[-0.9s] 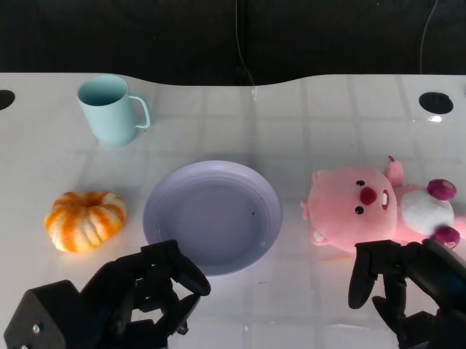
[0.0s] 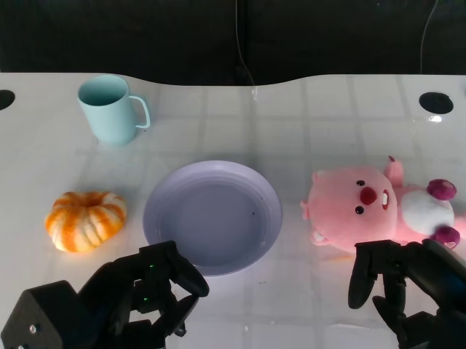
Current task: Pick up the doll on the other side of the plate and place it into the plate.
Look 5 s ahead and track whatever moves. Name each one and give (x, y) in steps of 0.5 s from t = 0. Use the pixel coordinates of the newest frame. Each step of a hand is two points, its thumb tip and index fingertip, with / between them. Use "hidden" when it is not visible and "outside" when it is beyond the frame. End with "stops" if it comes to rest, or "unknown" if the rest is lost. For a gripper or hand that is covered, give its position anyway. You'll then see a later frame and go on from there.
pink plush doll: (382, 212) (382, 212) (382, 212) (382, 212) (382, 212) (382, 209) (382, 197) (380, 193) (377, 185) (353, 148) (299, 136)
hand on the right: (374, 298)/(354, 305) (367, 281)/(340, 267) (379, 246)/(363, 176) (396, 238)/(383, 153) (408, 238)/(394, 159) (410, 232)/(396, 179) (408, 219)/(397, 175) (406, 214)/(394, 173) (400, 209)/(394, 164) (379, 173)/(372, 117) (329, 161)/(317, 98)

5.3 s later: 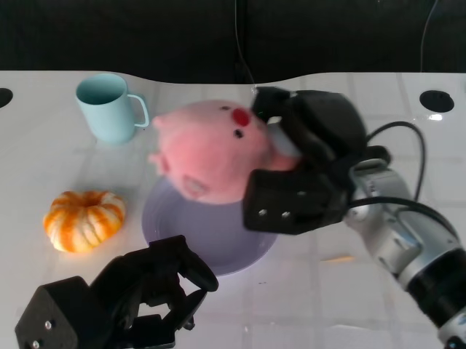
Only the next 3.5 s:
pink plush doll: (240, 151) (201, 179) (181, 185) (173, 186) stops
hand on the right: (274, 174)/(256, 113) (235, 194)/(215, 142) (215, 194)/(199, 141) (237, 207)/(223, 164) (288, 232)/(271, 211) (340, 257)/(319, 258) (368, 275)/(347, 286) (379, 289)/(362, 300)

